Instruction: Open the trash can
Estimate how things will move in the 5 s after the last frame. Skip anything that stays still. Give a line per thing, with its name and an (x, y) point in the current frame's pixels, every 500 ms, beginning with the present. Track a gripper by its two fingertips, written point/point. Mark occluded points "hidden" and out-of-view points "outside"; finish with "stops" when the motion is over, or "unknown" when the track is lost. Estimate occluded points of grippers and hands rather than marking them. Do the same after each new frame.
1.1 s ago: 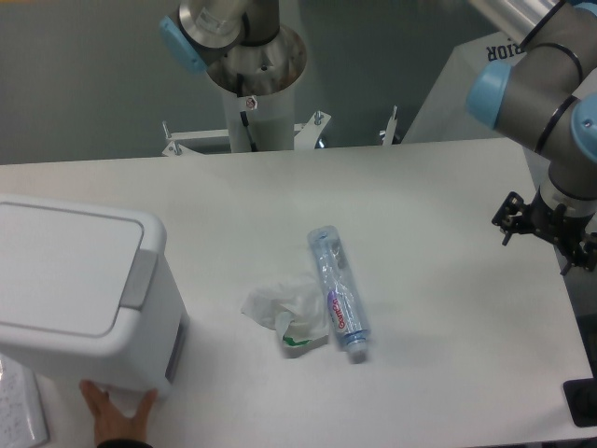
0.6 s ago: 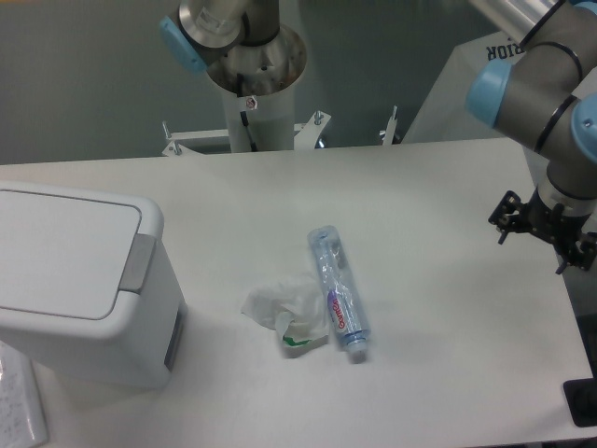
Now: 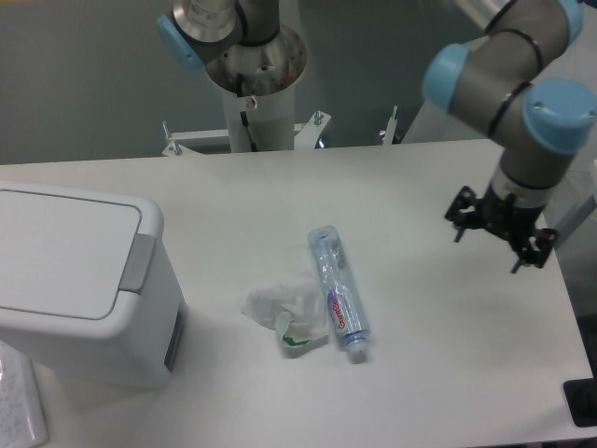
gripper: (514, 266)/(461, 237) (447, 279)/(391, 255) (328, 302)/(269, 275) (232, 303)/(173, 265) (203, 292)/(144, 253) (206, 299)/(147, 262) (208, 304)/(150, 267) (211, 312)/(151, 277) (297, 309)/(237, 279) (395, 295)/(335, 279) (490, 270)/(432, 250)

